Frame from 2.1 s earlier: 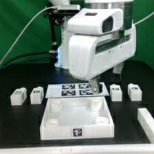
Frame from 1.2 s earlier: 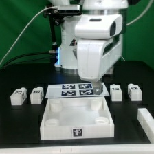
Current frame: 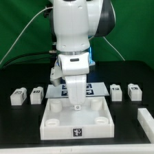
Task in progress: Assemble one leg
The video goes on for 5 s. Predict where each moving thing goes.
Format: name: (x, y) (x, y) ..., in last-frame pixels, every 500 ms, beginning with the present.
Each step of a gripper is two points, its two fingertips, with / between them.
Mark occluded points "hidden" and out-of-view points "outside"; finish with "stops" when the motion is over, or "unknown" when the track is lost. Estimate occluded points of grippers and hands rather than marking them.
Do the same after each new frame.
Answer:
white square tabletop: (77, 119) (80, 120) (82, 121) (87, 122) (103, 128) (112, 131) stops
robot gripper: (77, 111)/(77, 97) (79, 110)/(78, 100) (81, 108)/(80, 102) (85, 108)/(85, 105) (100, 114)/(99, 111) (108, 118)/(107, 113) (107, 122)/(105, 111) (107, 125)/(104, 108) (113, 117)/(115, 102) (128, 97)/(142, 85) (127, 91)/(152, 84)

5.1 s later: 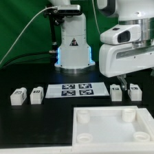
white table leg with tags: (135, 92) (135, 92) (135, 92) (135, 92) (135, 92) (135, 92) (136, 92) (136, 92) (135, 83) (131, 69) (128, 66)
robot gripper: (126, 90)/(153, 84) (124, 90)/(151, 86) (121, 90)/(149, 88) (124, 92)/(150, 90) (125, 94)/(151, 93) (128, 95)/(147, 94) (131, 95)/(143, 94) (132, 95)/(142, 94) (131, 86)/(143, 85) (126, 69)/(141, 66) (120, 58)/(137, 55)

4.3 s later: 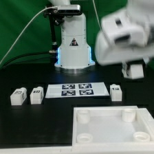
white table leg with tags: (133, 70) (129, 67) (125, 64) (130, 75) (136, 90) (140, 102) (143, 112) (144, 118) stops
robot gripper: (128, 73)/(143, 71) (123, 62)/(139, 59) (117, 51)/(134, 47) (120, 61)/(138, 57) (125, 76)/(144, 72) (129, 88)/(148, 84) (132, 97)/(151, 93) (133, 104)/(151, 100) (129, 106)/(153, 101) (124, 107)/(153, 100) (123, 108)/(153, 100)

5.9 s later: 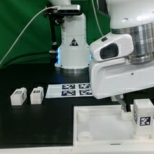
robot gripper: (129, 111)/(153, 103) (128, 114)/(153, 106) (123, 112)/(153, 105) (132, 110)/(150, 107) (132, 109)/(147, 111) (134, 108)/(146, 114) (141, 107)/(149, 117) (130, 104)/(153, 120) (126, 114)/(153, 113) (128, 117)/(153, 113) (131, 114)/(150, 117)

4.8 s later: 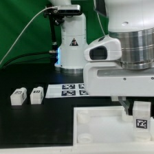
robot gripper: (132, 115)/(151, 115) (135, 112)/(148, 119) (135, 108)/(151, 121) (129, 111)/(153, 117) (123, 119)/(153, 109) (133, 116)/(151, 115) (131, 113)/(147, 120) (141, 111)/(146, 121) (134, 110)/(149, 126) (131, 113)/(153, 120) (132, 116)/(153, 116)

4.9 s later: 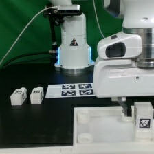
white table leg with tags: (144, 122) (145, 122) (145, 122) (142, 123) (142, 123) (142, 123) (143, 123) (144, 123) (144, 124) (143, 124) (141, 123)
robot gripper: (131, 116)/(153, 115) (135, 114)/(153, 118) (139, 112)/(146, 124) (141, 112)/(146, 128) (137, 109)/(153, 125) (127, 116)/(153, 119) (133, 117)/(153, 120) (136, 115)/(150, 124) (144, 116)/(145, 128) (147, 116)/(147, 129) (143, 111)/(153, 130)

